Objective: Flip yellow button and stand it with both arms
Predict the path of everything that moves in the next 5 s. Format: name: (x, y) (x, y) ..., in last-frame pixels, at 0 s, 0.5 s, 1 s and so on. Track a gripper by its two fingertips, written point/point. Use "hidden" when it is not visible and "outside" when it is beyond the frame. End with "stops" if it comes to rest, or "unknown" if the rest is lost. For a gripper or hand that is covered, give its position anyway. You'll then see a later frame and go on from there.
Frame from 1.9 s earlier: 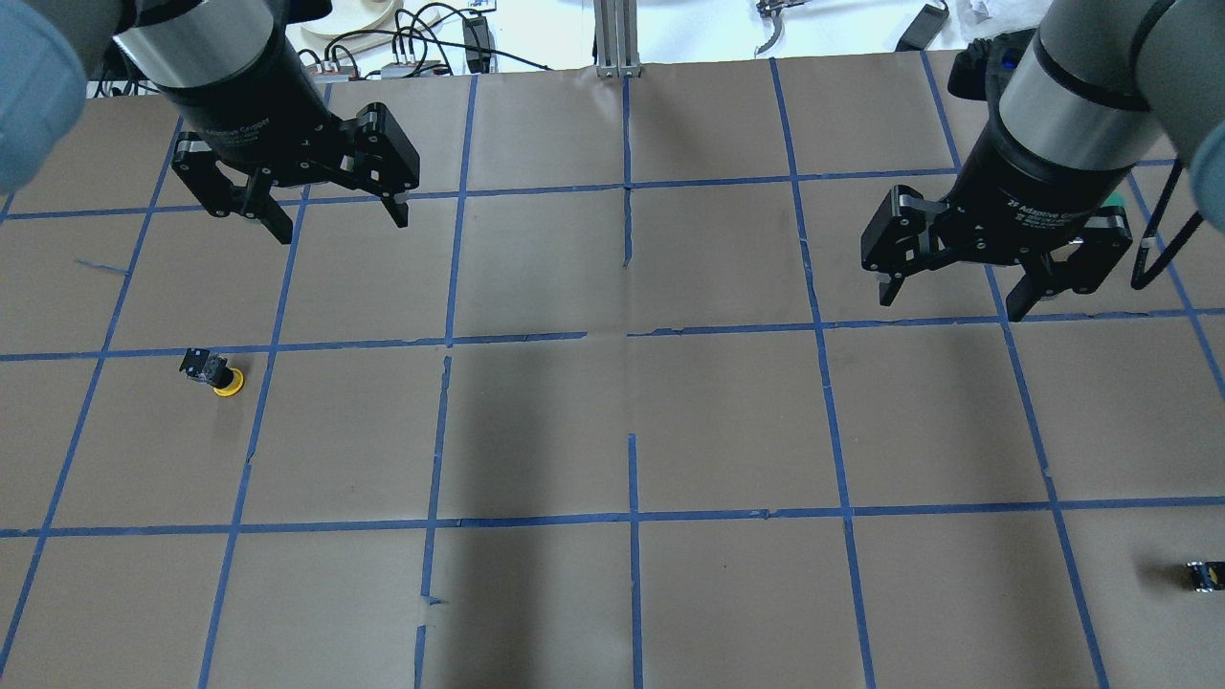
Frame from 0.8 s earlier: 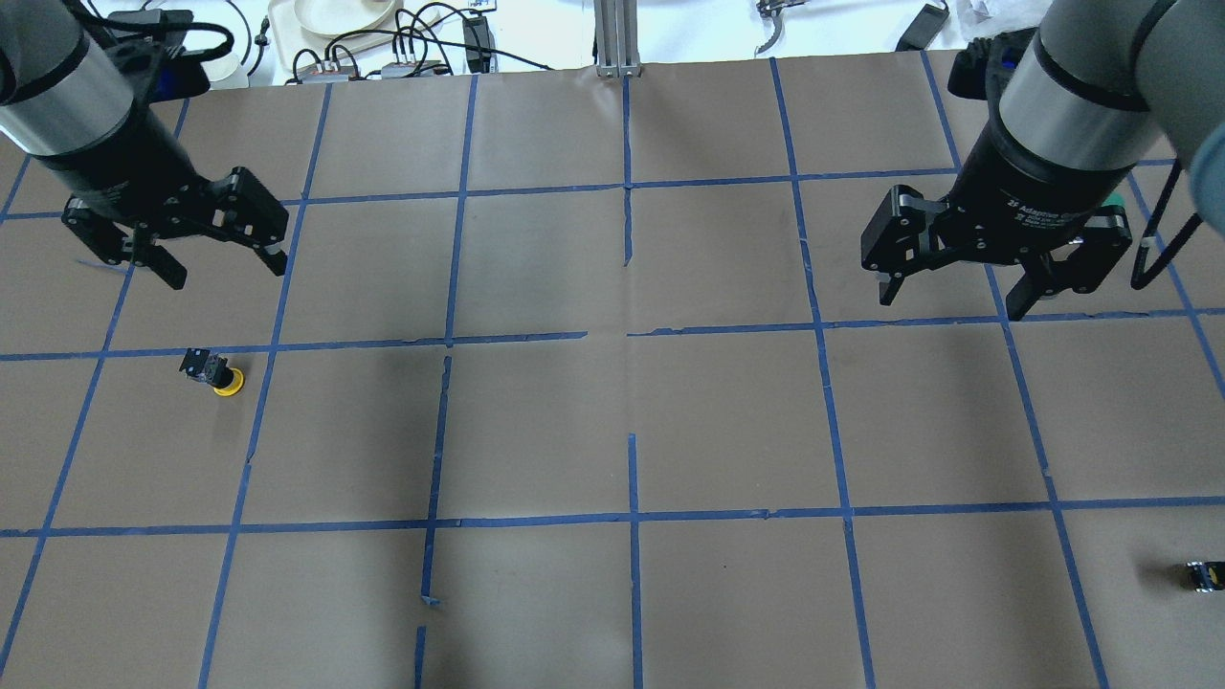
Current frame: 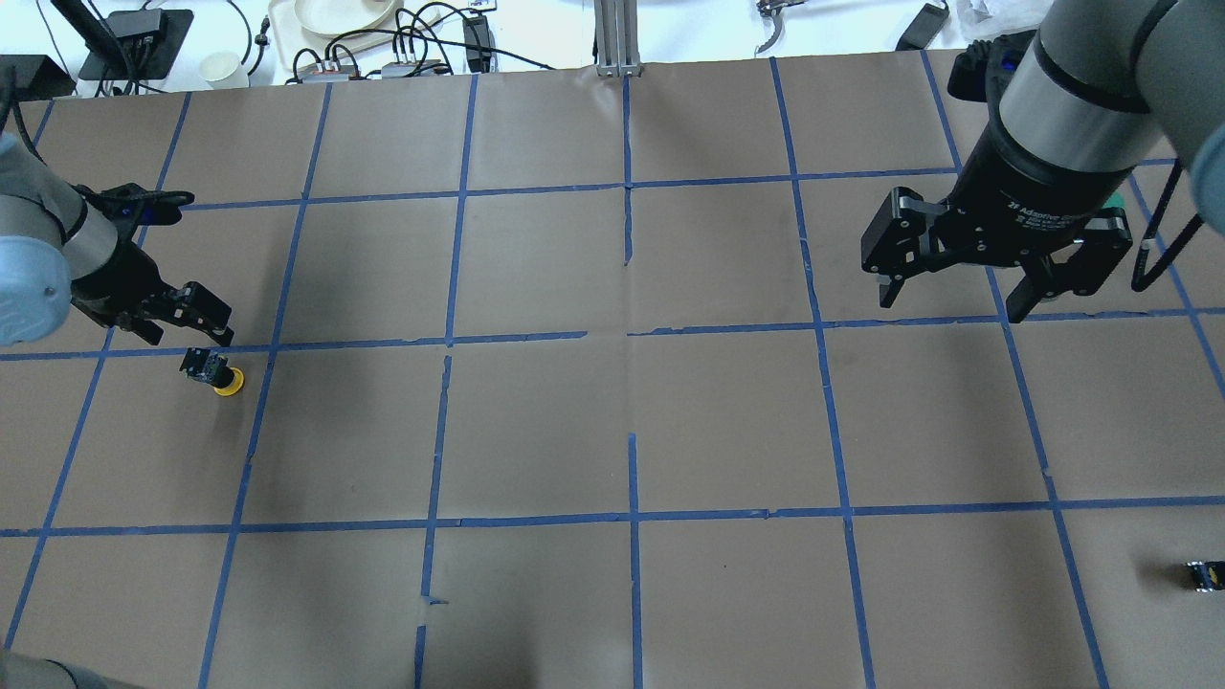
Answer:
yellow push button: (212, 371) (212, 371) (219, 368) (337, 316) (457, 266) (596, 232) (689, 205) (725, 188) (760, 171) stops
robot's left gripper: (160, 338)/(226, 340) (193, 361)/(248, 366) (197, 360)/(220, 364) (257, 327)/(275, 326) (444, 260)/(454, 249) (601, 228)/(604, 210) (694, 210)/(692, 190) (738, 194)/(732, 173) (749, 182)/(741, 160) stops
robot's right gripper: (889, 299)/(1008, 314) (889, 299)/(1008, 314) (887, 297)/(1005, 314) (889, 295)/(1007, 313) (843, 256)/(949, 305) (786, 186)/(868, 265) (822, 112)/(877, 214) (803, 96)/(845, 204) (793, 118)/(835, 224) (789, 117)/(830, 225) (781, 126)/(815, 219)

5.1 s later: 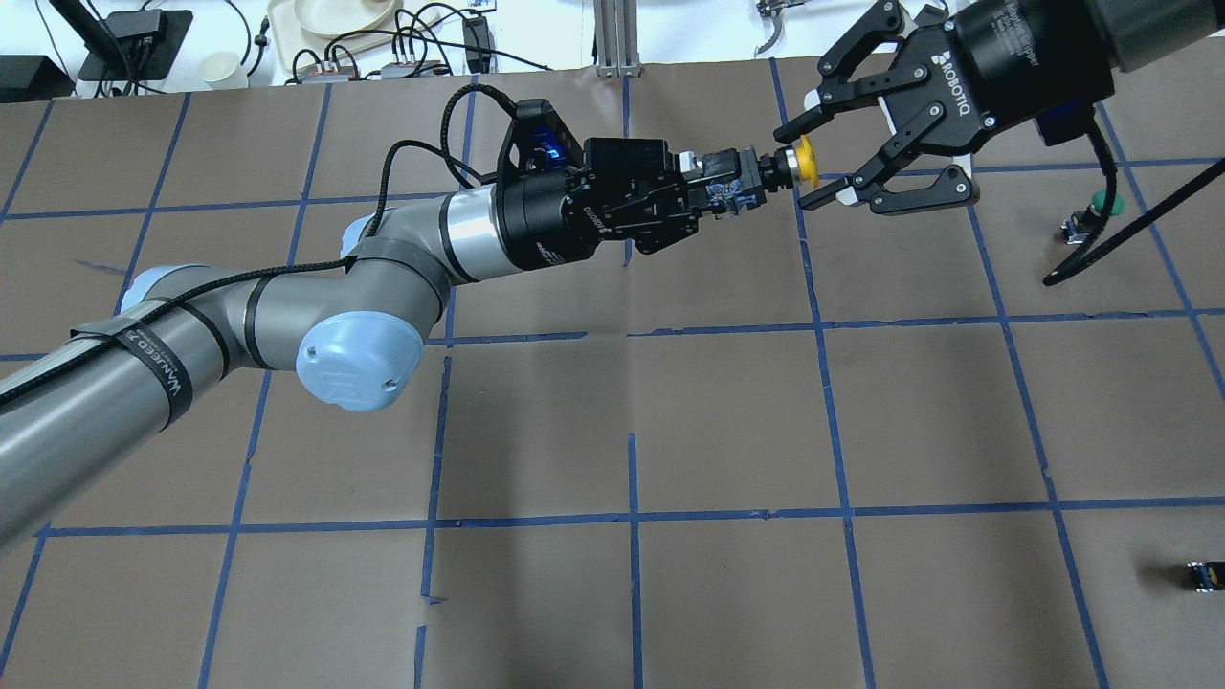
yellow push button: (758, 176) (761, 175) (779, 182) (836, 211) (952, 260) (1046, 297) (1109, 323) (1147, 339) (1149, 346) (1144, 364) (1148, 376)
robot's left gripper: (748, 186)/(741, 164) (749, 190)/(738, 156) (730, 203)/(719, 131) (655, 192)/(701, 137) (486, 173)/(566, 145) (314, 179)/(413, 179) (284, 182)/(384, 183) (267, 188)/(369, 188) stops
robot's right gripper: (778, 133)/(805, 208) (779, 144)/(796, 193) (786, 144)/(803, 192) (849, 174)/(873, 218) (954, 240)/(995, 265) (1049, 270)/(1093, 275) (1111, 303)/(1152, 297) (1168, 337)/(1205, 326) (1162, 341)/(1197, 332) (1152, 357)/(1186, 349) (1166, 370)/(1200, 363)

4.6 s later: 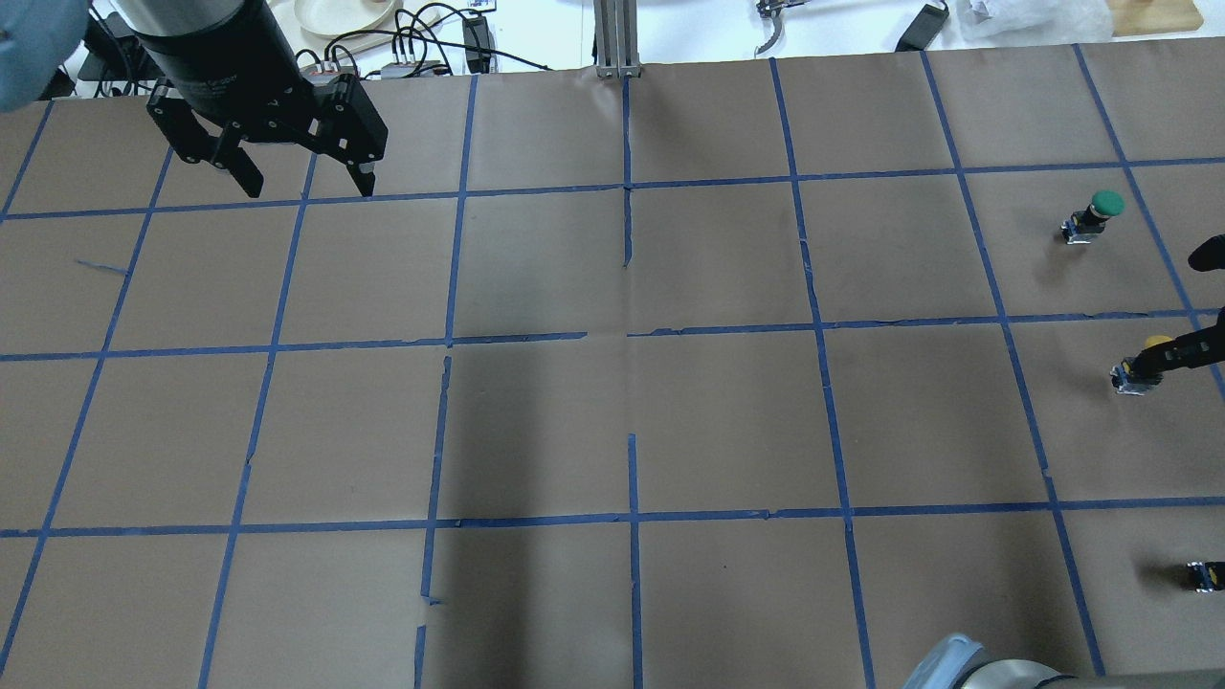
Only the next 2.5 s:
robot's right gripper: (1155, 360)/(1189, 353) (1165, 371)/(1199, 365) (1158, 375)/(1215, 365) (1168, 379)/outside (1149, 318)/outside (1012, 278)/(1123, 283)

